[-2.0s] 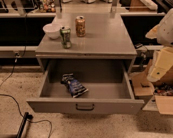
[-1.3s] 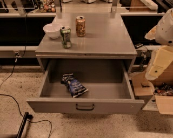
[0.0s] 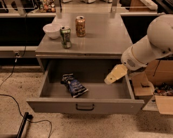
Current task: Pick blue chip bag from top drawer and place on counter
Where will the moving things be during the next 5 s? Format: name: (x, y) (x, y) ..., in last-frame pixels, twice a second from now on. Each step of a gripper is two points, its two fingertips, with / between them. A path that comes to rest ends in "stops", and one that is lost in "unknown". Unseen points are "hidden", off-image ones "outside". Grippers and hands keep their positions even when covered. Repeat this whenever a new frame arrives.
robot gripper: (106, 82)/(125, 57) (102, 83)/(120, 59) (91, 87)/(110, 68) (84, 81)/(102, 64) (81, 78)/(96, 62) (78, 80)/(93, 65) (75, 83)/(90, 68) (70, 86)/(86, 71) (64, 88)/(81, 73) (62, 91)/(77, 76) (67, 92)/(74, 82)

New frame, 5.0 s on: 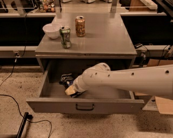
blue chip bag: (72, 85) (70, 84) (74, 80) (82, 74) (91, 68) (92, 61) (91, 50) (95, 43) (99, 42) stops
robot gripper: (67, 92)/(74, 82) (67, 89)/(72, 82) (74, 84)/(78, 79) (83, 77)/(87, 73) (93, 71)/(96, 67) (96, 63)/(99, 58) (96, 51)/(99, 46) (100, 45)/(103, 39) (102, 42)/(105, 37) (102, 44)/(105, 37) (101, 45)/(105, 37)

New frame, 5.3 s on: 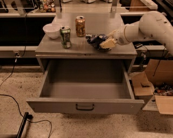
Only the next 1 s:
robot gripper: (101, 46)/(105, 37) (99, 51)/(115, 29) (100, 51)/(117, 28)

